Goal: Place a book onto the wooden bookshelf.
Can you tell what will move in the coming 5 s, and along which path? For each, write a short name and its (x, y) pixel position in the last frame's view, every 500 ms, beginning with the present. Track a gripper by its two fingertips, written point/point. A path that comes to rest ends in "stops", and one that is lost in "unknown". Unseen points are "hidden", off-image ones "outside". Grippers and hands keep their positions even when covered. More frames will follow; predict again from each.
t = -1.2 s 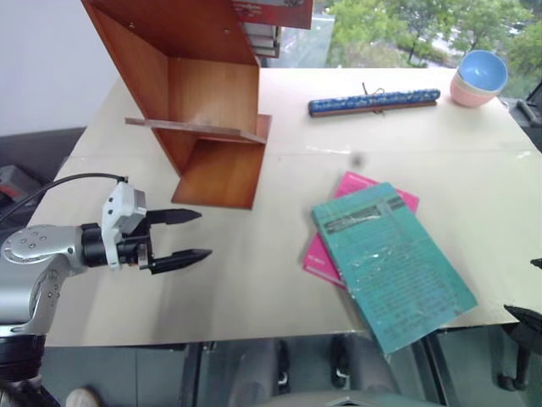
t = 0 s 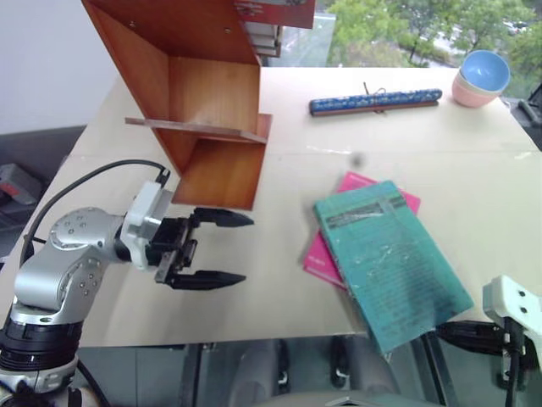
teal book: (390, 259) (379, 227) (375, 215) (375, 215) (364, 214) (348, 213) (343, 212) (346, 212) (361, 163) (348, 72) (253, 59)
left gripper: (254, 222)/(246, 277) (256, 226)/(248, 281) (261, 212)/(261, 260) (265, 198)/(273, 237) (268, 198)/(275, 222) (277, 197)/(281, 202) (293, 204)/(305, 191) (317, 204)/(327, 193) (320, 167)/(329, 163) (300, 91)/(308, 92) (228, 61)/(233, 65)
right gripper: (435, 332)/(436, 327) (410, 293)/(410, 288) (421, 244)/(422, 239) (431, 200)/(432, 195) (417, 219)/(429, 202) (417, 239)/(441, 206) (401, 249)/(432, 205) (388, 245)/(421, 200) (420, 228)/(460, 188) (456, 195)/(500, 160) (440, 184)/(478, 149)

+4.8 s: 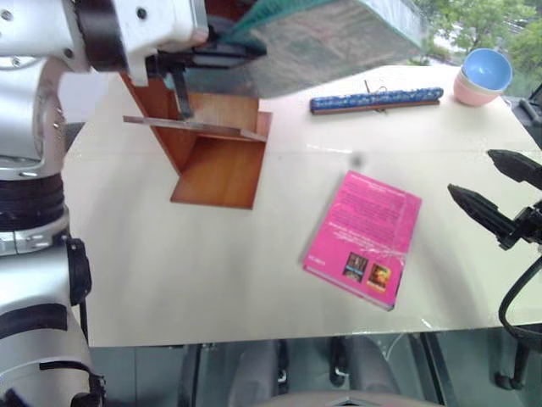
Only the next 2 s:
teal book: (295, 42) (204, 82) (174, 113) (172, 121) (180, 118)
left gripper: (261, 47)/(267, 52) (203, 85)/(208, 90) (215, 113)/(221, 128) (159, 87)/(176, 127) (263, 193)/(284, 221)
right gripper: (448, 186)/(487, 152) (425, 182)/(460, 146) (396, 185)/(425, 146) (393, 201)/(417, 156) (401, 238)/(421, 199)

